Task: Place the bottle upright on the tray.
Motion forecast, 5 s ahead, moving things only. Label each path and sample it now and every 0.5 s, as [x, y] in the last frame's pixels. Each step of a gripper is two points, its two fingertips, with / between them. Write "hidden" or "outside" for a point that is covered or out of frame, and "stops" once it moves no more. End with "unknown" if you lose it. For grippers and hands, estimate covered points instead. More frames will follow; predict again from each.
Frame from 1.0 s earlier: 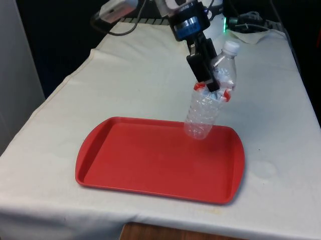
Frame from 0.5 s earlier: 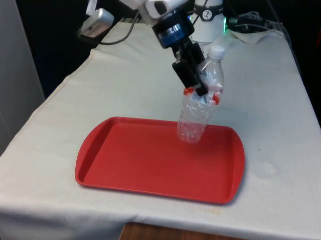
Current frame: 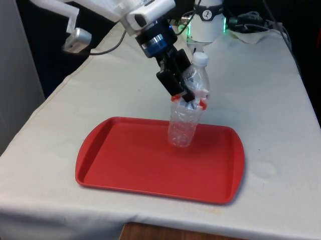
clear plastic bottle: [189, 103] [181, 107] [175, 112] [174, 112] [173, 112] stops
black robot gripper: [191, 100]/[195, 92] [182, 104]/[186, 97] [175, 109]/[179, 101] [174, 109]/[178, 101] [173, 109]/[177, 101] [172, 109]/[175, 102] [171, 110]/[174, 103] [169, 112]/[175, 100] [167, 114]/[175, 97] [165, 115]/[176, 94] [164, 107]/[176, 86]

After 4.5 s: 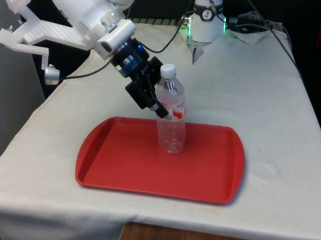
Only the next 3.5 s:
black robot gripper: [165, 115]/[176, 94] [164, 107]/[176, 86] [164, 98]/[176, 78] [164, 86]/[176, 67] [165, 73]/[177, 55] [165, 60]/[177, 43] [166, 48]/[178, 31] [168, 38]/[180, 22]

